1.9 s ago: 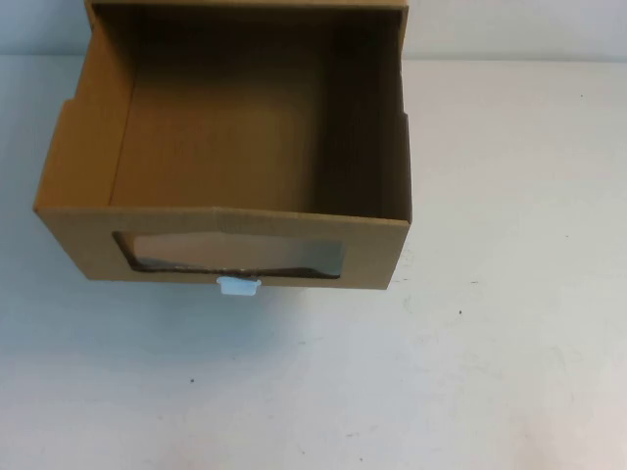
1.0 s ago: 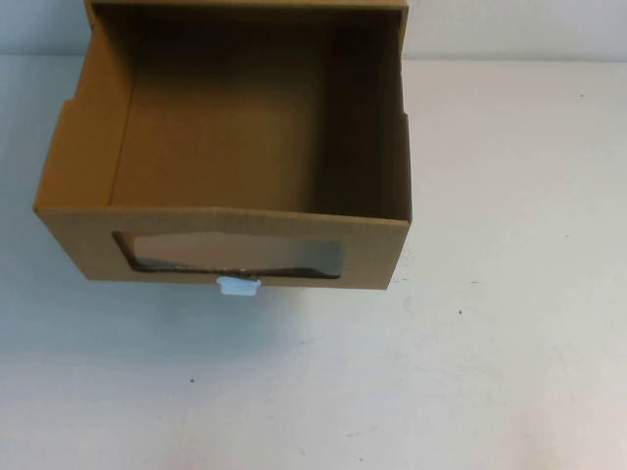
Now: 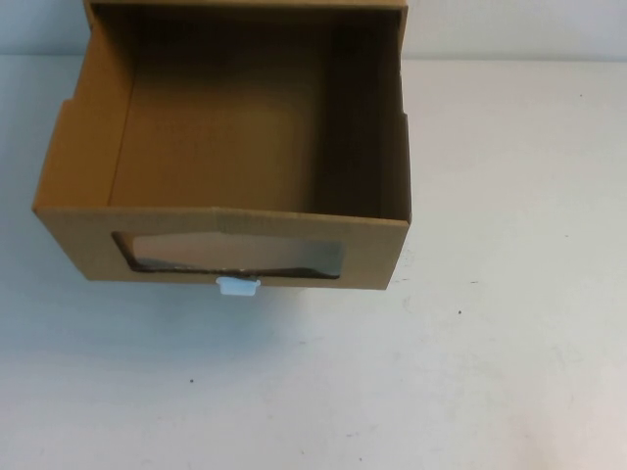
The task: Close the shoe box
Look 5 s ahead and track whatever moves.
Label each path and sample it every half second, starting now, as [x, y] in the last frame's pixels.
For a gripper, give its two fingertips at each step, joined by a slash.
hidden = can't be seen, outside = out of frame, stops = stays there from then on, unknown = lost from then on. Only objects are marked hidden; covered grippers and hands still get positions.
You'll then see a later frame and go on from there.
brown cardboard shoe box drawer: [233, 147] [233, 147] [233, 147] [233, 147] [233, 147] [233, 147] [233, 147] [236, 136] [240, 123] [243, 110] [245, 99]
robot's left gripper: outside [65, 129]/[65, 129] outside [265, 0]/[265, 0] [266, 4]/[266, 4] stops
robot's right gripper: outside outside outside outside outside outside [453, 341]/[453, 341] [293, 275]/[293, 275] [272, 209]/[272, 209] [271, 118]/[271, 117] [277, 136]/[277, 136]

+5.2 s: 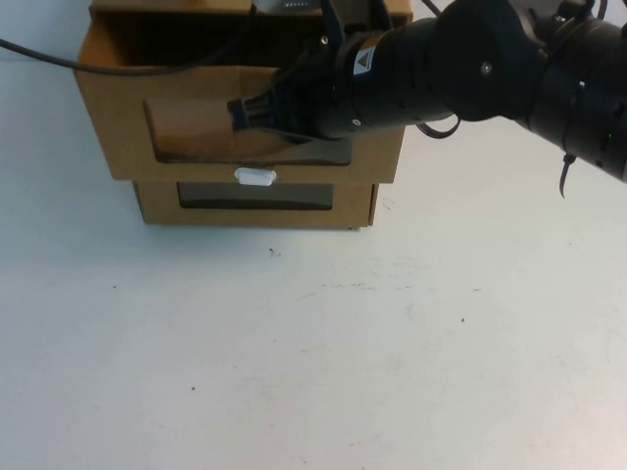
brown cardboard shoe box drawer: [246, 95] [248, 87] [250, 78] [250, 71] [250, 67] stops
robot's left gripper: [271, 5]/[271, 5] [271, 4]/[271, 4] [270, 3]/[271, 3] outside outside outside outside outside outside stops
robot's right gripper: [273, 118]/[273, 118] [302, 80]/[302, 80] [288, 53]/[288, 53] [289, 45]/[289, 45] [334, 27]/[334, 27] outside outside outside outside outside outside

